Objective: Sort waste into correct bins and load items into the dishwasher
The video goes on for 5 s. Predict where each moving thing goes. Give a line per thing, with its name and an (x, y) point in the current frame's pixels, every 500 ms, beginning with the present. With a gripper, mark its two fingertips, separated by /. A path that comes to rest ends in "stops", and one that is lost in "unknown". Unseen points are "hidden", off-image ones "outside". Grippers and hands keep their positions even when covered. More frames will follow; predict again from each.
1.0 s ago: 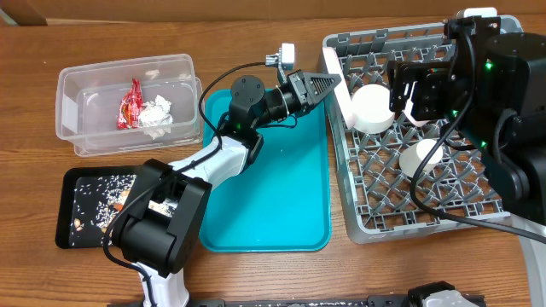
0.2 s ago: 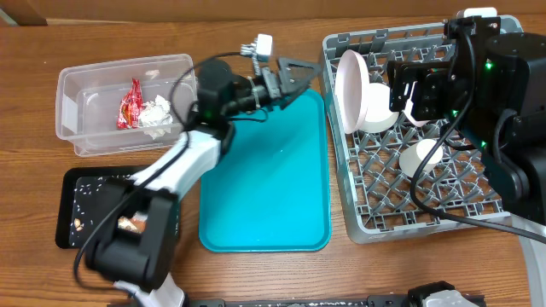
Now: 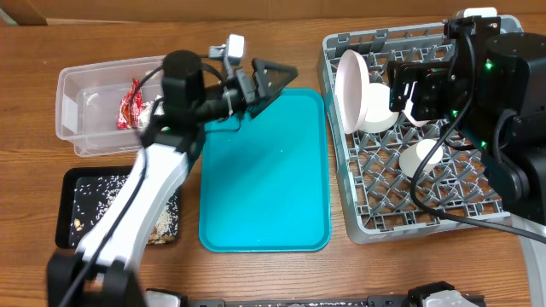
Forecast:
robot's left gripper: (281, 92)/(295, 74) (197, 192)/(240, 185) (158, 226)/(207, 215) (144, 165)/(199, 169) (148, 178)/(199, 185) (163, 178)/(208, 184) stops
robot's right gripper: (390, 67)/(449, 62) (390, 67)/(449, 62) (390, 67)/(449, 62) (390, 67)/(449, 62) (390, 67)/(449, 62) (390, 67)/(449, 62) (390, 67)/(449, 62) (390, 67)/(449, 62) (420, 85)/(487, 79) (401, 139)/(455, 135) (393, 173)/(439, 169)

